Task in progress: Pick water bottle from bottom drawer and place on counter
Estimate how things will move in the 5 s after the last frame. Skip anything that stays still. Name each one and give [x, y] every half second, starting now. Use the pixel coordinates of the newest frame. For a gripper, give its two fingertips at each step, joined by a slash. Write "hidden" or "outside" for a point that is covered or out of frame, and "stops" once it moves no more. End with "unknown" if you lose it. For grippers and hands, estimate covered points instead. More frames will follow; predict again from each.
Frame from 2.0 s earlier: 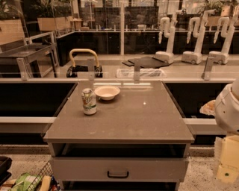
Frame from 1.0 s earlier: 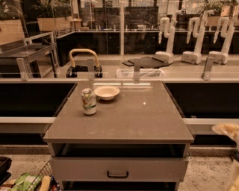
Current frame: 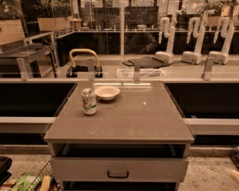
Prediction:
robot gripper: [230, 172]/[238, 190] [228, 174]/[236, 190] [225, 177]/[233, 190] [200, 184]/[205, 190] outside outside outside outside outside outside outside

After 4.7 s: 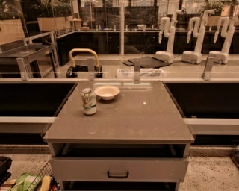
clear plastic water bottle: hidden hidden hidden hidden hidden hidden hidden [153, 188] [160, 179] [165, 144] [170, 109]
robot gripper: outside outside outside outside outside outside outside outside [158, 164]/[149, 177] [162, 130]/[154, 140] [166, 95]/[159, 103]

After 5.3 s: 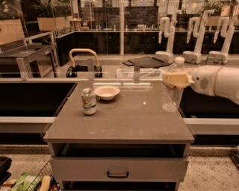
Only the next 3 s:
clear plastic water bottle: [174, 85] [167, 92] [159, 99] [154, 105] [154, 107] stops
robot gripper: [169, 73]/[163, 78] [162, 80]/[156, 85] [155, 87]/[150, 91] [150, 94]/[145, 97] [150, 95]/[145, 99] [150, 95]/[144, 100] [151, 93]/[141, 103]

